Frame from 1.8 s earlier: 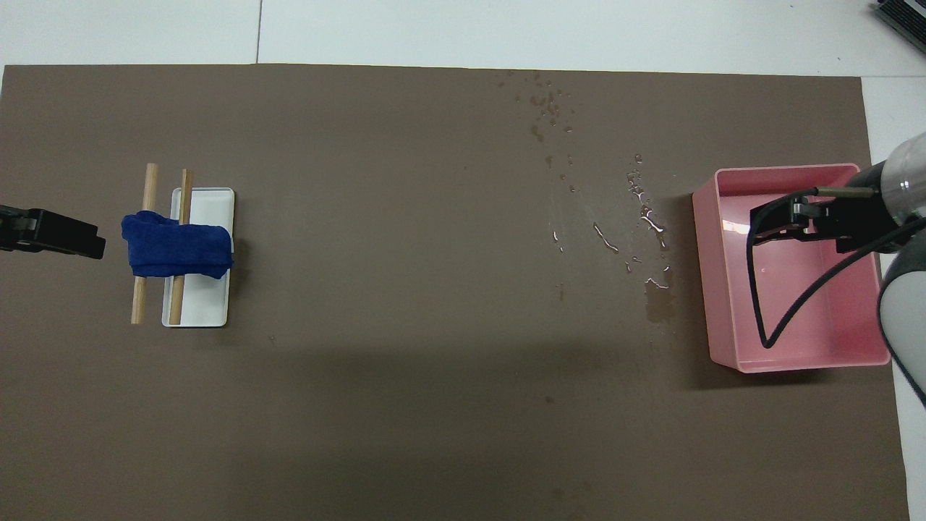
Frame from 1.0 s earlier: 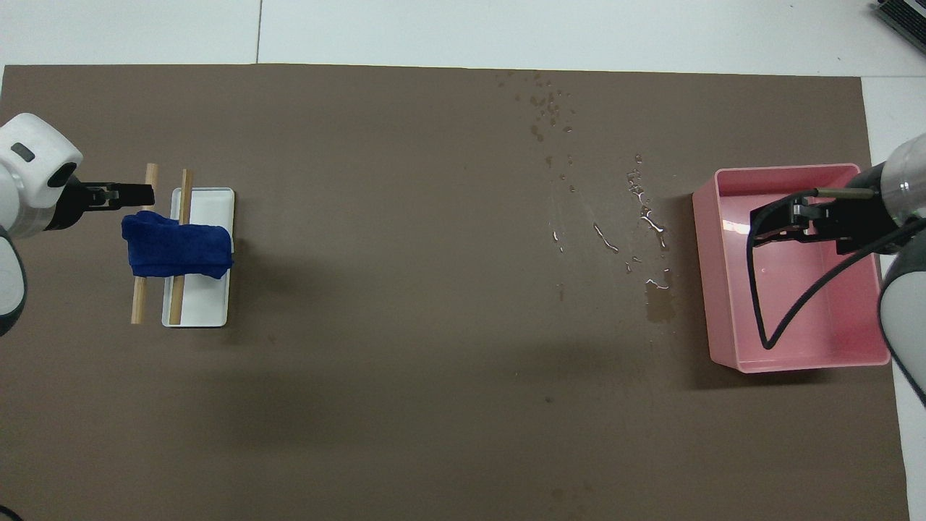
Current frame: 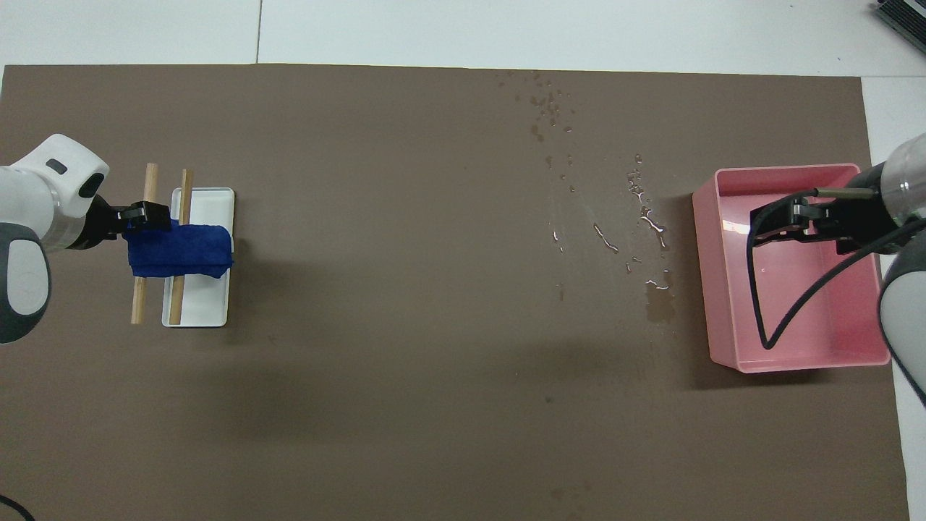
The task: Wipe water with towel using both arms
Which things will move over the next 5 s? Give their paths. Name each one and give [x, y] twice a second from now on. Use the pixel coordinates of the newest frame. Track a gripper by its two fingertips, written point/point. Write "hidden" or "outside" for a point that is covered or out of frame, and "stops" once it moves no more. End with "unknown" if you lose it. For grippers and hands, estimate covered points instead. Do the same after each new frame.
blue towel: [176, 246] [179, 246] [178, 244] [167, 236] [196, 225] [326, 201] [398, 173] [461, 191] [478, 222] [480, 212] [488, 209]
robot's left gripper: [164, 224]/[113, 234] [160, 224]/[119, 233] [143, 225]/[129, 228] [132, 218]/[121, 222] [153, 182]/[146, 193] [304, 162]/[305, 177] [389, 140]/[393, 155] [437, 175]/[440, 190] [444, 200]/[446, 216] [447, 174]/[451, 191] [466, 180]/[470, 197]
robot's right gripper: [837, 244]/[756, 238] [844, 244]/[762, 237] [851, 244]/[769, 236] [843, 244]/[762, 237] [752, 245]/[680, 214] [601, 240]/[565, 166] [506, 245]/[481, 166] [494, 244]/[470, 166] [516, 204]/[502, 123] [504, 232]/[485, 155] [497, 225]/[483, 171]

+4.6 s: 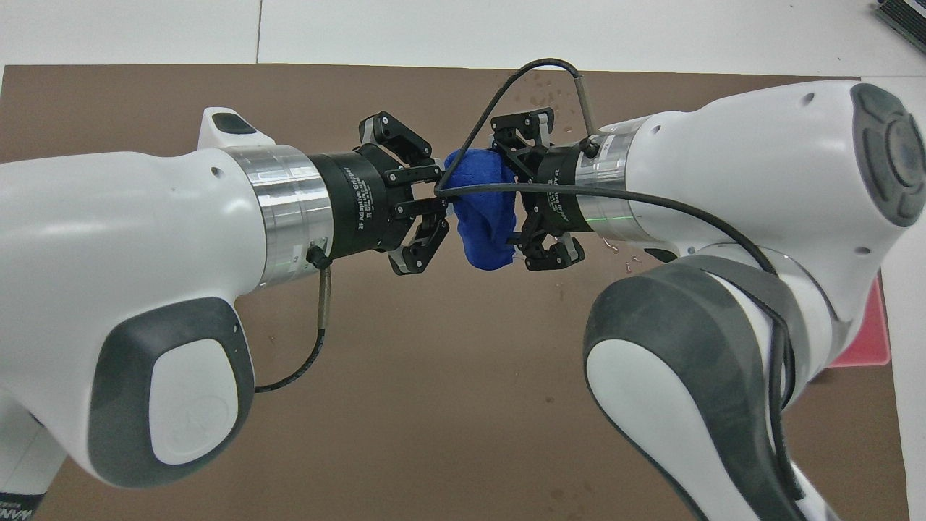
blue towel: [480, 207] [490, 210] [491, 204] [498, 188] [542, 167] [623, 153] [666, 170] [652, 206] [652, 258] [661, 319] [645, 328]
robot's left gripper: [453, 172]/[457, 189] [465, 180]/[469, 196] [464, 178]/[468, 195] [435, 142]/[445, 212] [343, 90]/[336, 176] [280, 169]/[226, 218] [165, 239]/[83, 238] [110, 226]/[24, 225] [99, 225]/[15, 228] stops
robot's right gripper: [503, 236]/[483, 158] [495, 218]/[484, 177] [493, 199]/[489, 186] [503, 183]/[499, 170] [577, 150]/[571, 141] [623, 143]/[614, 142] [667, 160]/[658, 161] [655, 197]/[647, 198] [655, 261]/[646, 263] [666, 324]/[657, 326] [640, 352]/[631, 352]

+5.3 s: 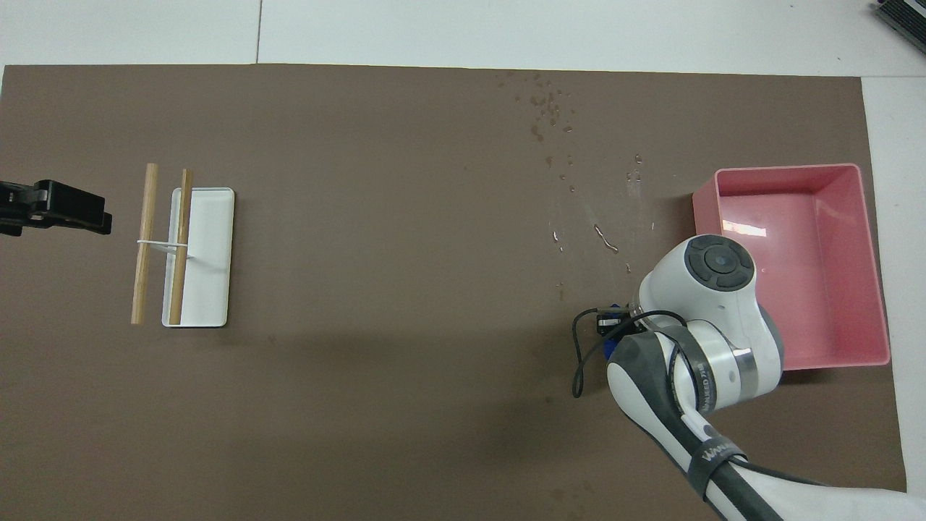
blue towel: [637, 333] [619, 308] [700, 284] [764, 267] [785, 260] [775, 274] [773, 285] stops
robot's left gripper: [100, 226]/[16, 229] [85, 228]/[1, 231] [103, 245]/[21, 244] stops
robot's right gripper: [629, 341]/[620, 341] [615, 281]/[606, 279] [699, 273]/[689, 271] [810, 254]/[800, 255] [782, 251]/[773, 253] [797, 280]/[761, 285] [855, 247]/[793, 248] [871, 215]/[794, 207] [886, 219]/[802, 213] [908, 232]/[821, 224] [913, 237]/[826, 230]

